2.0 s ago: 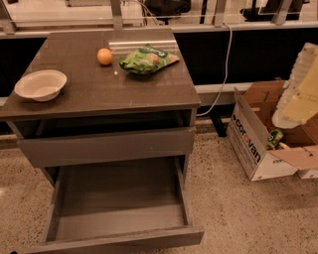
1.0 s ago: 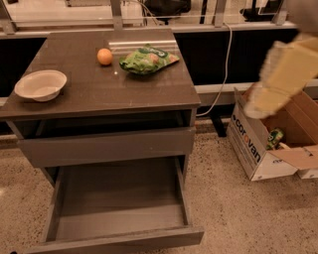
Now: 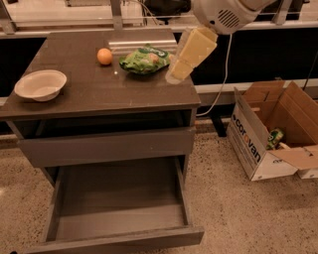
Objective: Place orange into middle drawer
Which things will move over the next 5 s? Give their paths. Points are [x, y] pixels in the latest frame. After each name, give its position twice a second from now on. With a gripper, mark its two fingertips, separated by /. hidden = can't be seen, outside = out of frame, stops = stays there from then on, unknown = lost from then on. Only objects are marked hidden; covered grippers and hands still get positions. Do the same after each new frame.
robot gripper: [171, 81]/[172, 61] [155, 75]/[157, 55] [124, 60]/[126, 45] [114, 63]/[117, 46] [103, 65]/[108, 48] [99, 64]/[105, 47] [95, 63]/[101, 47] [91, 66]/[99, 48] [87, 72]/[99, 50] [88, 71]/[100, 51] [92, 65]/[102, 51]

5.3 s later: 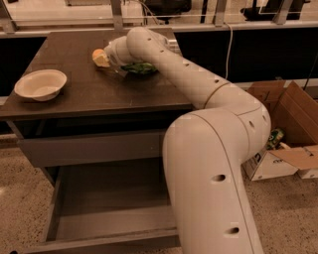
orange: [99, 57] [96, 48] [92, 32] [91, 30] [90, 33] [95, 30] [98, 30] [108, 68] [117, 106] [126, 141] [142, 173]
robot gripper: [95, 62]/[103, 51] [92, 53]/[100, 42] [89, 37]/[97, 24] [88, 36]/[96, 22] [87, 39]/[95, 24] [93, 36]/[101, 20] [95, 38]/[105, 19] [106, 76]/[114, 57] [116, 113]/[122, 96] [125, 148]/[131, 130] [141, 182]/[147, 164]

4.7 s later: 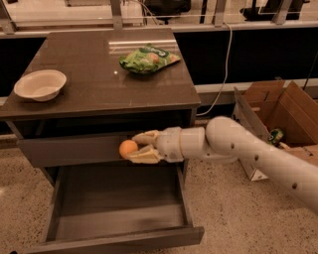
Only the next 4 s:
orange: [129, 149] [143, 175] [147, 183] [147, 187] [151, 193] [151, 197] [150, 199] [143, 196] [122, 188]
robot gripper: [127, 157]/[133, 139] [142, 184]/[148, 167] [146, 191]/[152, 174] [146, 194]/[151, 179] [149, 200]/[154, 185] [149, 203]/[154, 188] [149, 205]/[152, 190] [149, 209]/[154, 187] [150, 221]/[160, 176]

